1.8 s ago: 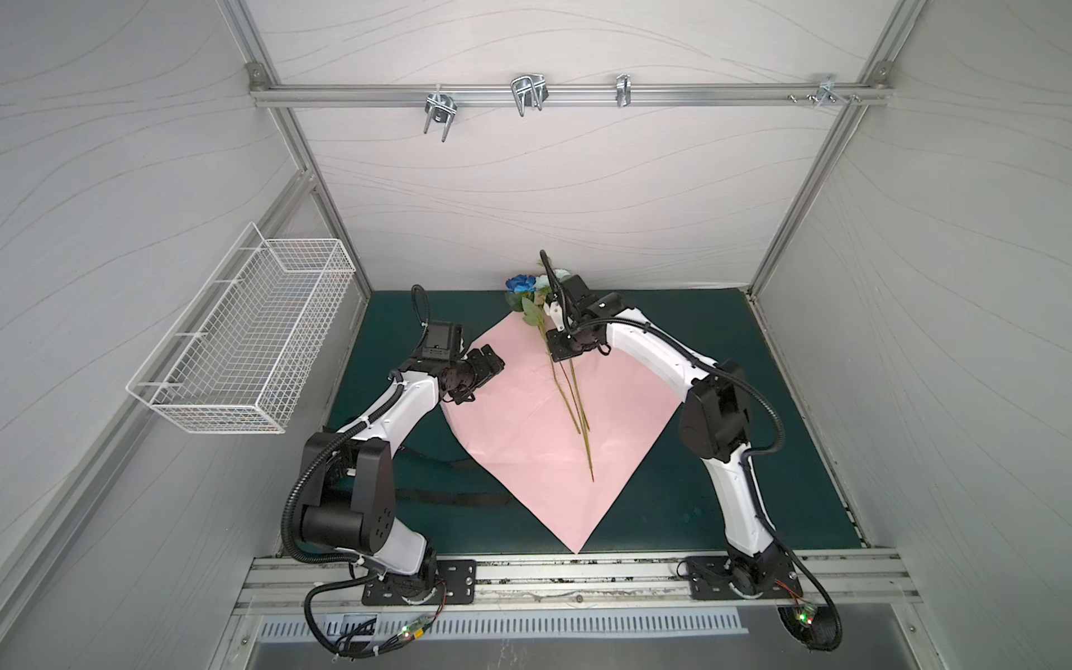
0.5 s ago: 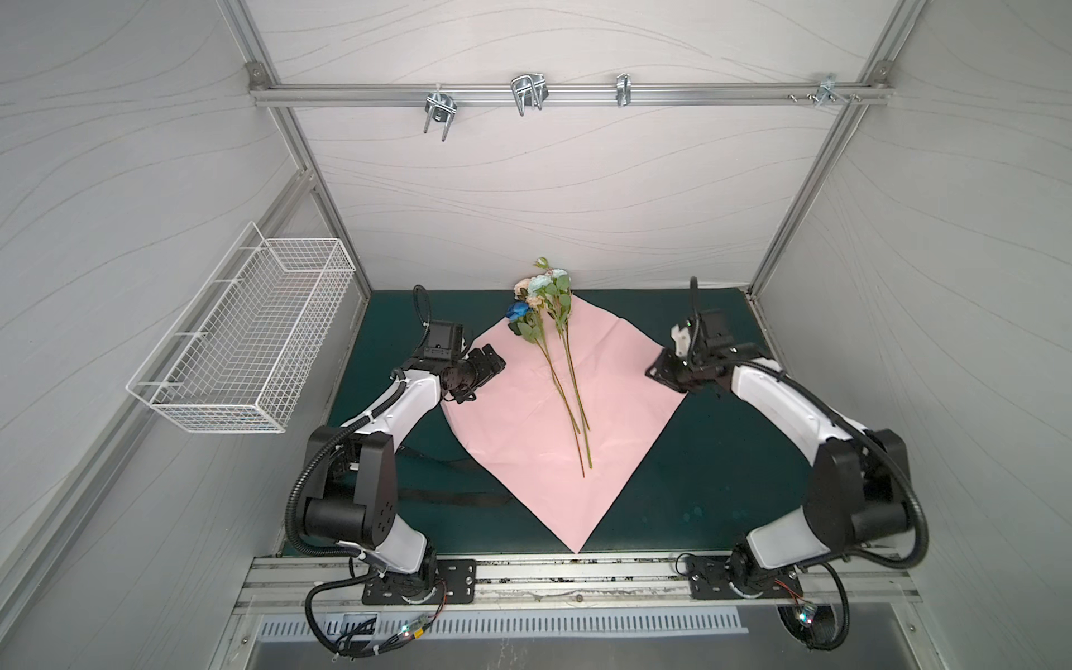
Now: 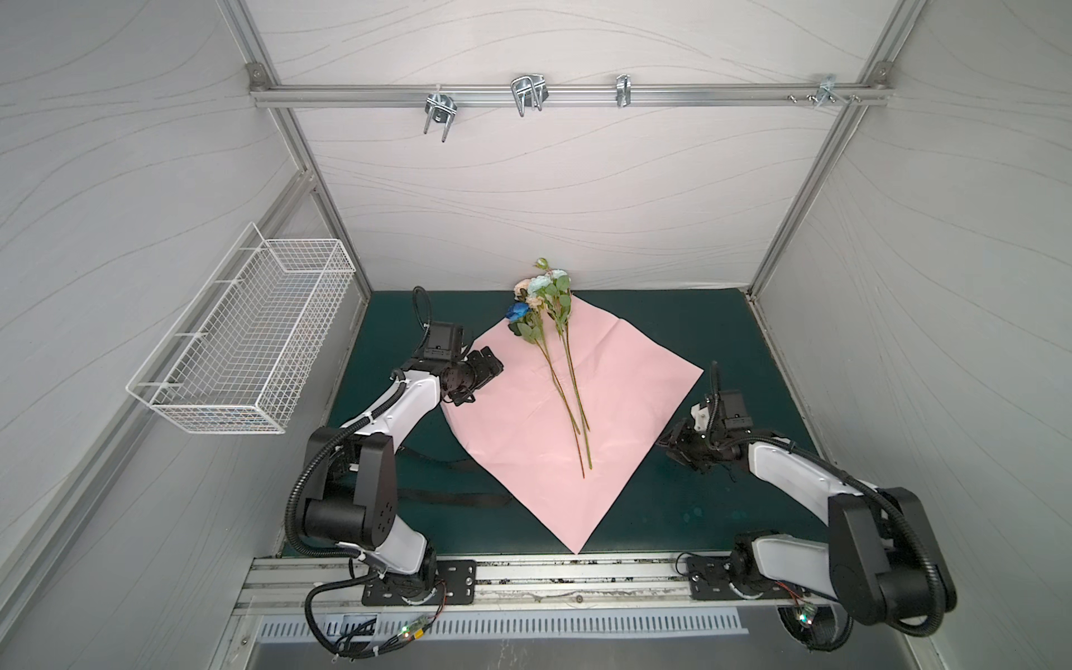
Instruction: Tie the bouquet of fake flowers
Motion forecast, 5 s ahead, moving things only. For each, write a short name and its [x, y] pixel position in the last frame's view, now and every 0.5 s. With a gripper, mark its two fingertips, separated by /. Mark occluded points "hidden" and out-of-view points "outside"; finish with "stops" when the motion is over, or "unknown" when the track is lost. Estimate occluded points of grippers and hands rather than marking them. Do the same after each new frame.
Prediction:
pink and purple wrapping paper: [569, 407] [569, 407] [575, 412] [581, 423] stops
peach fake flower: [549, 357] [549, 357] [553, 361] [560, 372] [562, 377] [556, 378] [544, 380] stops
white fake flower with bud: [559, 337] [559, 337] [563, 344] [570, 354] [574, 358] [573, 357] [569, 352] stops
pale blue fake rose: [566, 327] [566, 327] [569, 331] [577, 340] [582, 345] stops
robot's left gripper: [475, 387]/[502, 365] [474, 388]/[502, 366] [479, 388]/[506, 367] [528, 378]/[550, 368] [569, 373]/[588, 369] [574, 364]/[575, 364] [571, 359]/[571, 359] [562, 363]/[576, 360] [539, 366]/[552, 363] [541, 362]/[548, 361] [539, 363]/[539, 363]
robot's right gripper: [657, 442]/[666, 452] [650, 434]/[653, 437] [656, 439]/[657, 440] [666, 458]/[667, 458] [669, 462]/[669, 462] [669, 463]/[669, 463] [669, 464]/[669, 464] [668, 462]/[672, 465] [670, 461]/[675, 466] stops

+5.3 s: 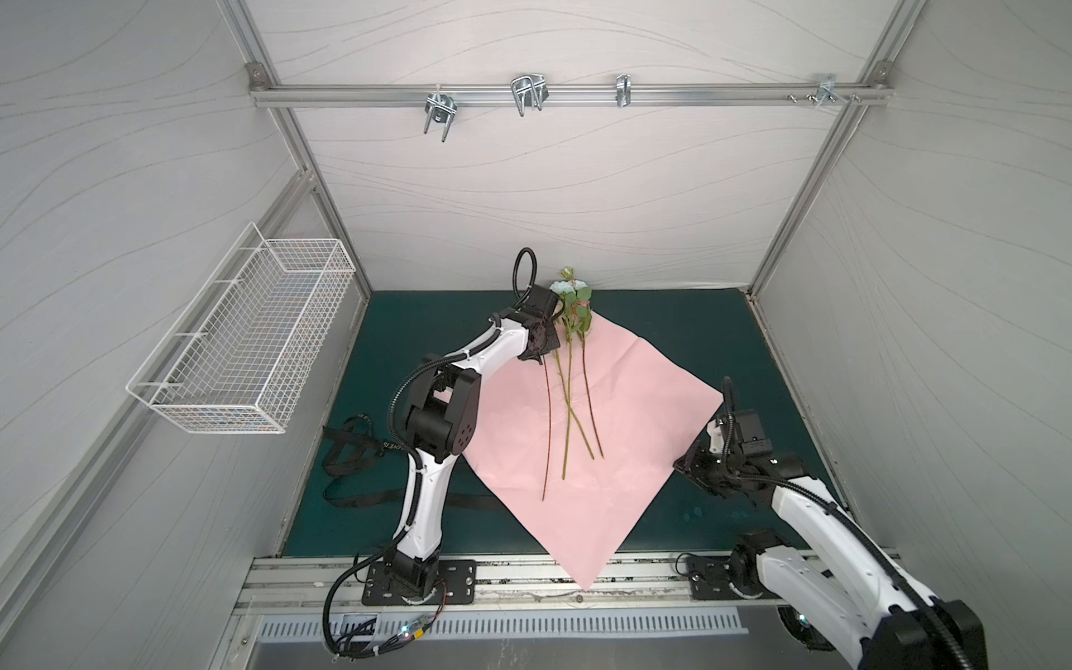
robot's left gripper: [540, 346]/[540, 346] [547, 342]/[547, 342] [537, 350]/[555, 340] [488, 436]/[516, 423] [487, 514]/[514, 499] [518, 523]/[544, 511] [528, 512]/[550, 505] [543, 490]/[550, 488] [551, 468]/[552, 467] stops
robot's right gripper: [673, 466]/[684, 474] [650, 485]/[664, 486] [621, 550]/[636, 532] [623, 550]/[642, 531] [624, 532]/[647, 516] [624, 526]/[648, 510] [625, 526]/[648, 510] [624, 526]/[645, 508] [616, 526]/[640, 497] [604, 489]/[628, 465] [603, 465]/[605, 463]

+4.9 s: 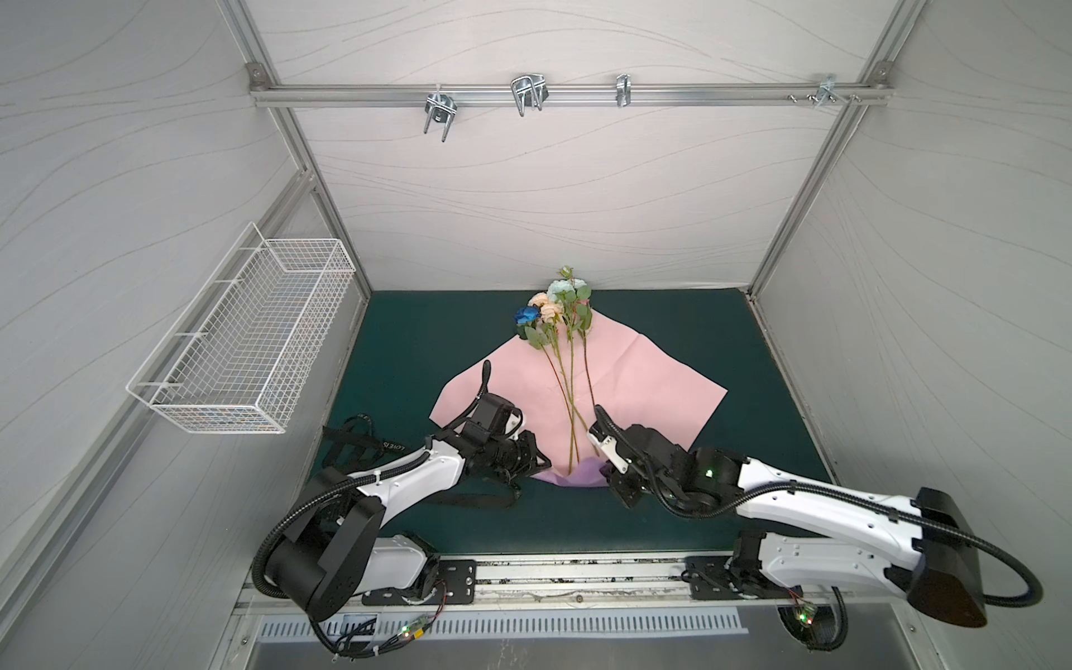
robot's left gripper: [548, 464]/[550, 463] [521, 470]/[535, 462] [508, 431]/[529, 432] [529, 417]/[554, 425] [542, 409]/[561, 418] [552, 417]/[561, 421] [553, 423]/[555, 424] [555, 421]/[556, 421] [555, 421]/[556, 421] [538, 402]/[544, 403] [548, 480]/[552, 480]
robot's right gripper: [602, 472]/[608, 465] [589, 443]/[590, 442] [587, 429]/[588, 428] [589, 429]/[589, 428] [585, 420]/[585, 419] [587, 421]/[588, 420] [588, 425]/[589, 424] [585, 421]/[595, 416] stops

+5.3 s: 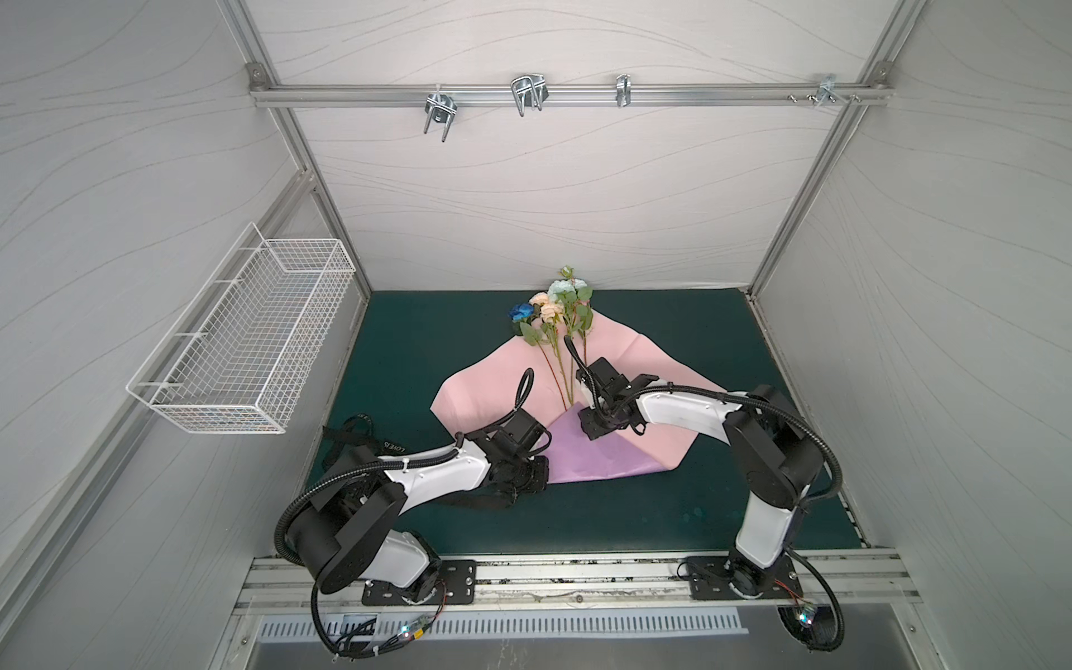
robot's left gripper: [541, 484]/[543, 484] [535, 487]/[539, 486] [541, 486]/[543, 485] [532, 476]/[532, 475] [531, 474]/[532, 474] [513, 454]/[524, 451] [449, 445]/[476, 423] [463, 459]/[487, 437] [471, 448]/[490, 428] [481, 418]/[496, 404] [474, 425]/[487, 411]
robot's right gripper: [583, 429]/[600, 421] [592, 417]/[611, 410] [610, 477]/[621, 474] [617, 481]/[628, 479] [646, 480]/[652, 480] [665, 458]/[674, 459] [630, 450]/[645, 447] [605, 453]/[619, 449] [597, 452]/[610, 447] [586, 450]/[598, 446] [542, 455]/[551, 450]

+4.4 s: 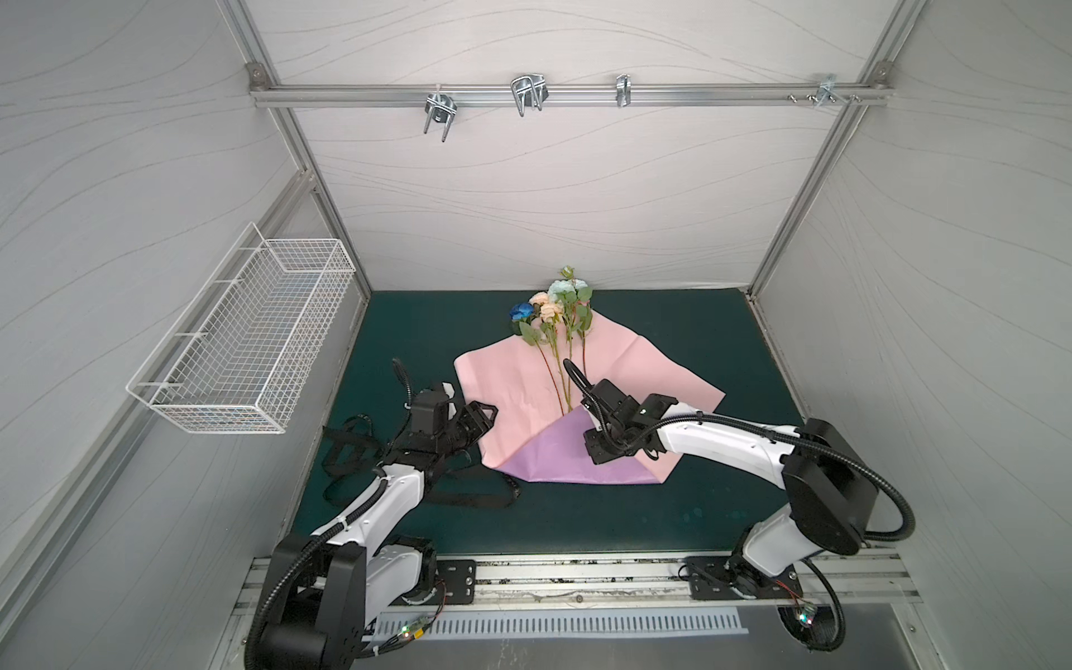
pink and purple wrapping paper: [578, 407] [577, 407] [576, 407] [579, 406] [584, 405] [597, 404] [604, 404] stops
robot's left gripper: [480, 424]/[495, 409] [476, 428]/[490, 413] [470, 422]/[479, 413] [480, 410]/[480, 410] [494, 400]/[494, 400] [527, 394]/[527, 394] [550, 388]/[550, 388] [579, 392]/[579, 392] [586, 408]/[597, 402] [587, 409]/[607, 399] [565, 388]/[581, 380]
robot's right gripper: [589, 452]/[601, 448] [551, 450]/[560, 446] [532, 462]/[537, 459] [530, 466]/[534, 464] [532, 463]/[538, 460] [546, 449]/[551, 448] [563, 426]/[568, 426] [592, 446]/[598, 447] [600, 445]/[607, 446] [614, 430]/[623, 430] [588, 433]/[597, 431]

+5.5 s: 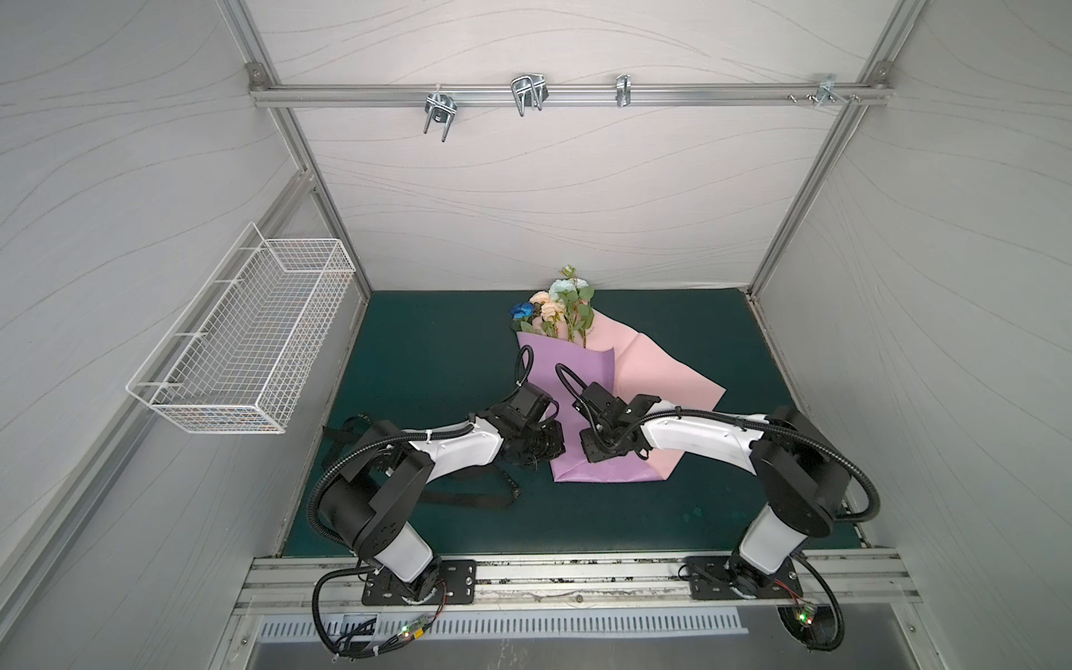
robot's left gripper: [564, 450]/[565, 450] [579, 466]/[579, 465] [580, 468]/[581, 468] [597, 439]/[598, 439] [604, 435]/[606, 435] [607, 435]/[608, 435] [606, 438]/[608, 438] [612, 425]/[614, 425] stops
robot's right gripper: [591, 450]/[599, 447] [594, 457]/[602, 456] [629, 452]/[647, 454] [631, 483]/[653, 494] [633, 462]/[651, 478] [648, 446]/[667, 464] [653, 435]/[672, 450] [653, 409]/[671, 420] [670, 409]/[689, 423] [651, 459]/[669, 476] [637, 467]/[654, 486]

